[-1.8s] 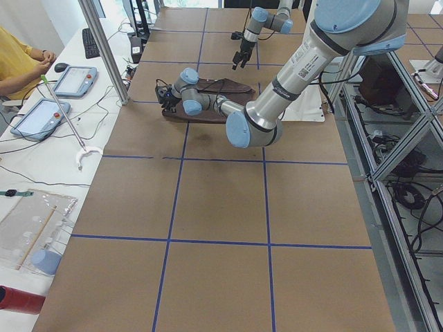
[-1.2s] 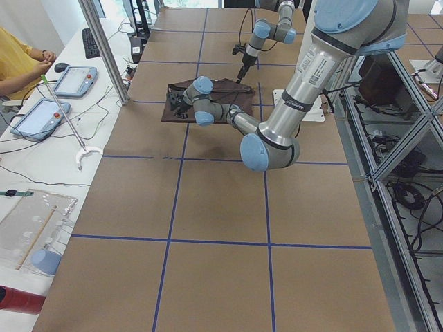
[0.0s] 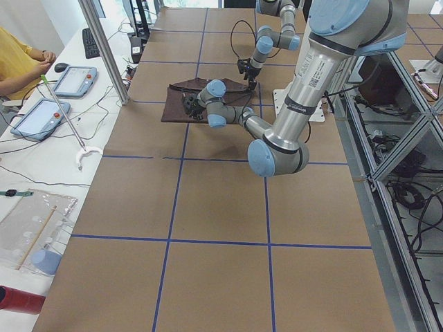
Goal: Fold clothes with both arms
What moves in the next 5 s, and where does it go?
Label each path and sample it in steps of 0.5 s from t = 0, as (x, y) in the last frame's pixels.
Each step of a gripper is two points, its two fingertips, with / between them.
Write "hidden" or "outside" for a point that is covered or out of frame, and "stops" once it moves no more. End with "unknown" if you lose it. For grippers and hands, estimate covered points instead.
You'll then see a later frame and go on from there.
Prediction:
robot's right gripper: (247, 91)/(244, 80) (246, 80)/(243, 70) (245, 86)/(247, 78) (244, 89)/(251, 85) (243, 90)/(249, 86) (243, 90)/(249, 86) (244, 89)/(249, 86) (244, 89)/(249, 86) (244, 89)/(249, 86) (246, 89)/(247, 88) (247, 86)/(247, 86)

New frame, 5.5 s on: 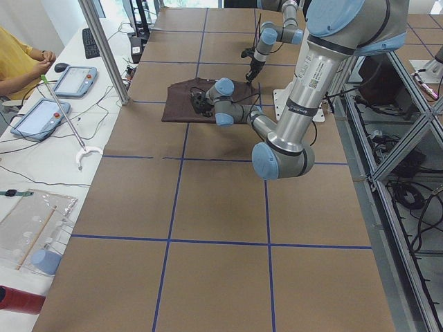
robot's left gripper: (205, 111)/(203, 106) (232, 113)/(229, 107) (245, 121)/(241, 115) (250, 123)/(246, 117) (252, 125)/(248, 119) (252, 124)/(249, 120) (251, 115)/(251, 115) (255, 103)/(255, 103) (252, 94)/(252, 93) (229, 87)/(229, 87) (206, 97)/(205, 97)
robot's right gripper: (247, 85)/(248, 84) (248, 84)/(248, 84) (248, 84)/(248, 84) (248, 84)/(248, 84) (248, 84)/(248, 84) (248, 84)/(248, 84) (248, 83)/(248, 83) (251, 78)/(251, 78) (245, 69)/(245, 69) (224, 66)/(224, 66) (207, 71)/(207, 71)

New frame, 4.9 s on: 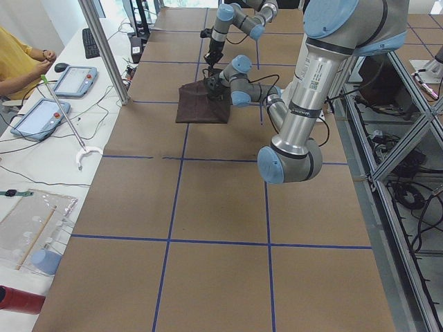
robot's left gripper: (208, 96)/(208, 95) (173, 112)/(172, 108) (168, 118)/(163, 102) (176, 134)/(176, 118) (159, 175)/(169, 157) (161, 214)/(174, 193) (175, 225)/(186, 202) (178, 222)/(189, 199) (183, 225)/(193, 201) (183, 225)/(193, 202) (185, 228)/(195, 205)
robot's right gripper: (209, 70)/(210, 69) (177, 78)/(178, 78) (164, 66)/(171, 63) (172, 51)/(178, 46) (180, 17)/(182, 12) outside (207, 1)/outside (213, 5)/outside (218, 7)/(217, 2) (219, 8)/(218, 2) (222, 9)/(221, 3)

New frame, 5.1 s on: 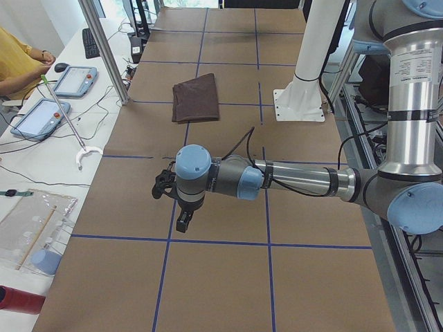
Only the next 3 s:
robot's left gripper: (185, 230)/(195, 206) (184, 231)/(194, 208) (188, 237)/(198, 214) (200, 245)/(207, 221) stops

